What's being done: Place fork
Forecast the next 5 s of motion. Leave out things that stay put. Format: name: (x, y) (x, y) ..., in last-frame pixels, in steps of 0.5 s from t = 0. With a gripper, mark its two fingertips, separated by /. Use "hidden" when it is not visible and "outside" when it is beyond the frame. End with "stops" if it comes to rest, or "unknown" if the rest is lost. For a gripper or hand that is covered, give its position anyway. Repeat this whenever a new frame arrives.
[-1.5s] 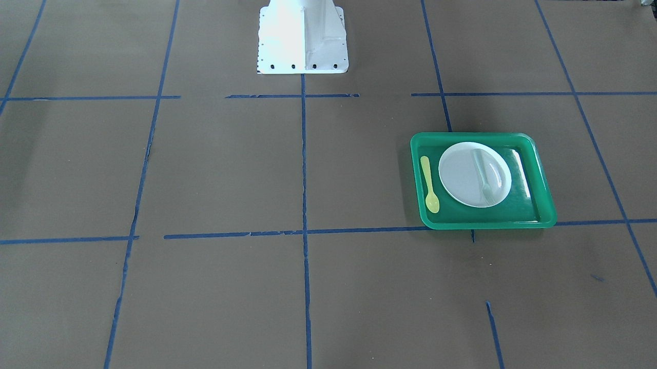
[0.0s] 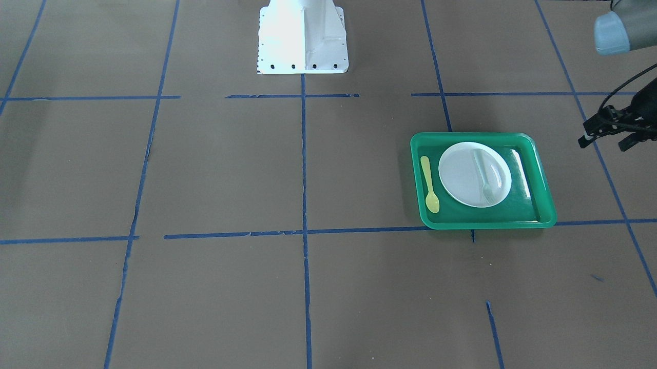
pale translucent plastic fork: (483, 175) (483, 175) (483, 175) (483, 176) (483, 176) (489, 176) (507, 174) (520, 173) (523, 177) (526, 180) (527, 183)
robot's left gripper: (618, 148)/(581, 145) (537, 159)/(504, 160) (509, 172)/(478, 174) (500, 177)/(472, 179) (494, 178)/(477, 180) (486, 178)/(481, 178) (492, 170)/(487, 171) (528, 174)/(522, 174) (535, 182)/(529, 181) (534, 185)/(529, 186) (533, 189)/(528, 189)

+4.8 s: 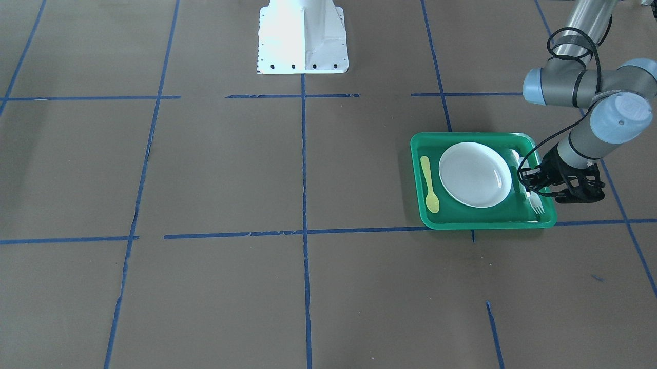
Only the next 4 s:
robot's left gripper: (533, 188)/(528, 189) (536, 189)/(524, 189) (559, 187)/(526, 187) (622, 176)/(584, 173) outside outside outside stops

